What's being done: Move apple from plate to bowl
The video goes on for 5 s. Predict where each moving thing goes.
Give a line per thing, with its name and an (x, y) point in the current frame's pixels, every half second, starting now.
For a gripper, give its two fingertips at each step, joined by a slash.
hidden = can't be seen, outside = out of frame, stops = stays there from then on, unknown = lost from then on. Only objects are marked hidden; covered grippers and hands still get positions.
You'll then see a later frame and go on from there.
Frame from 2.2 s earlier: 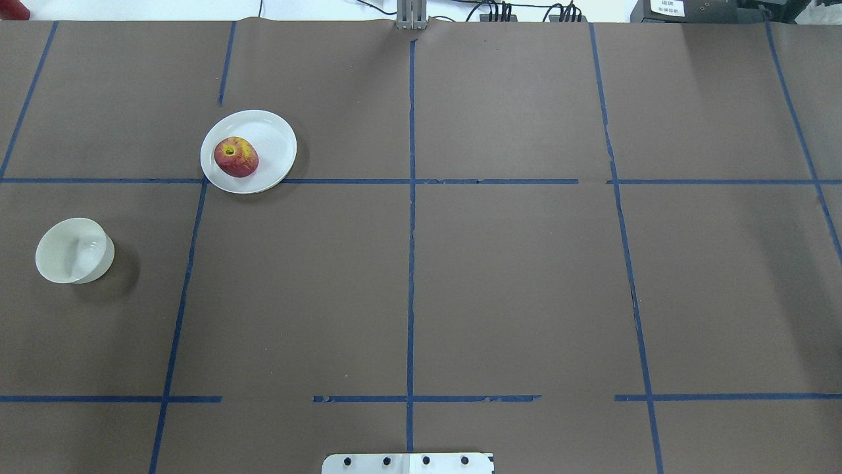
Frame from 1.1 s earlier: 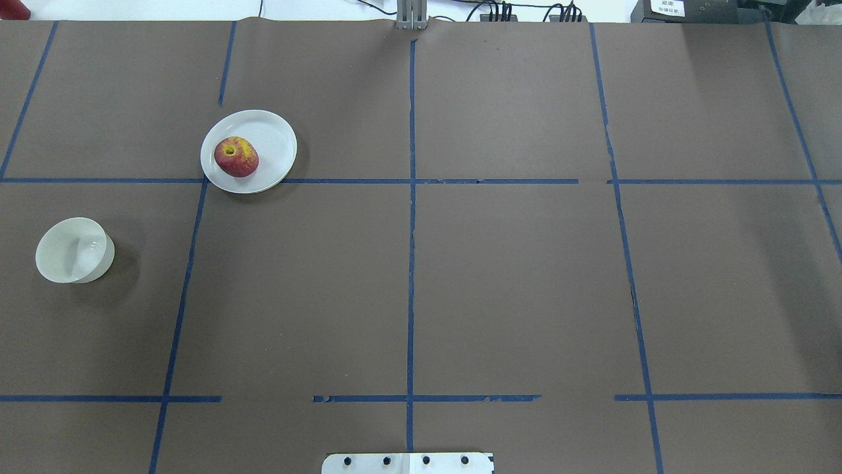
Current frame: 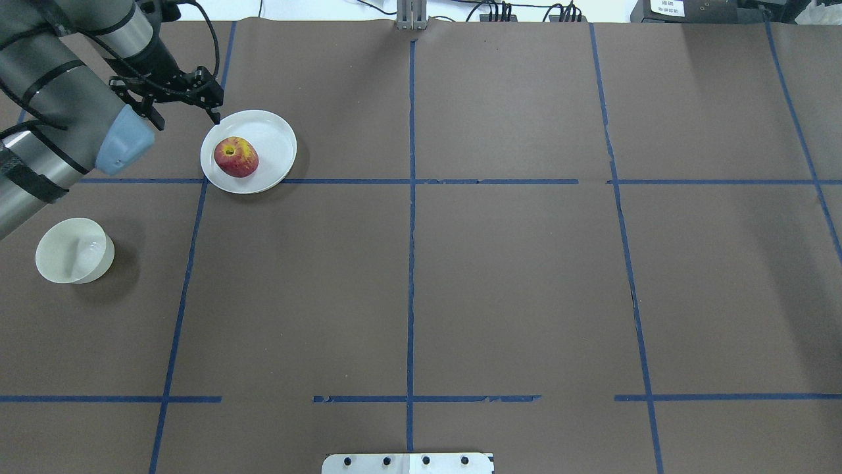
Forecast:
red and yellow apple: (236, 157) (236, 157) (236, 157) (235, 156) (230, 151) (181, 142) (93, 183) (49, 226) (54, 245) (66, 259) (68, 260)
robot's left gripper: (181, 133)/(229, 125) (205, 146)/(250, 139) (216, 159)/(260, 153) (222, 167)/(264, 161) (214, 151)/(247, 147) (159, 136)/(197, 134) (79, 186)/(119, 186) (35, 233)/(73, 233) (56, 262)/(93, 262) (59, 266)/(96, 267) (57, 267)/(99, 267)

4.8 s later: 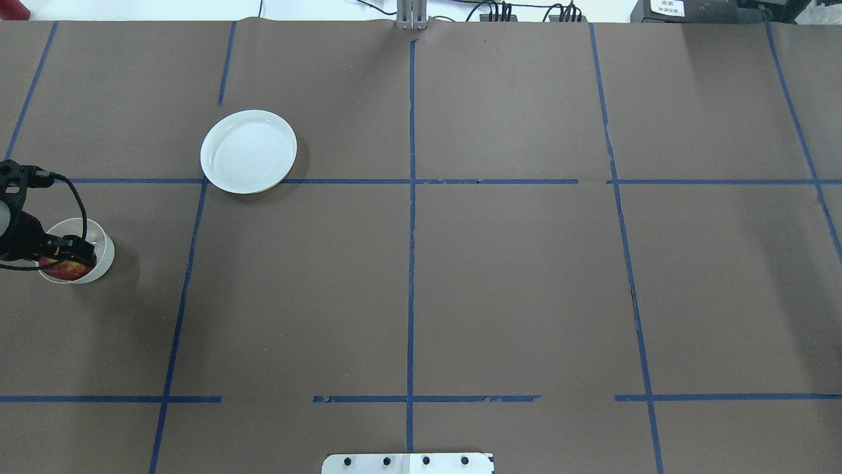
robot's left gripper: (61, 267)/(97, 267) (52, 266)/(101, 266) (48, 255)/(98, 256) outside/(49, 186) outside outside outside outside outside outside outside

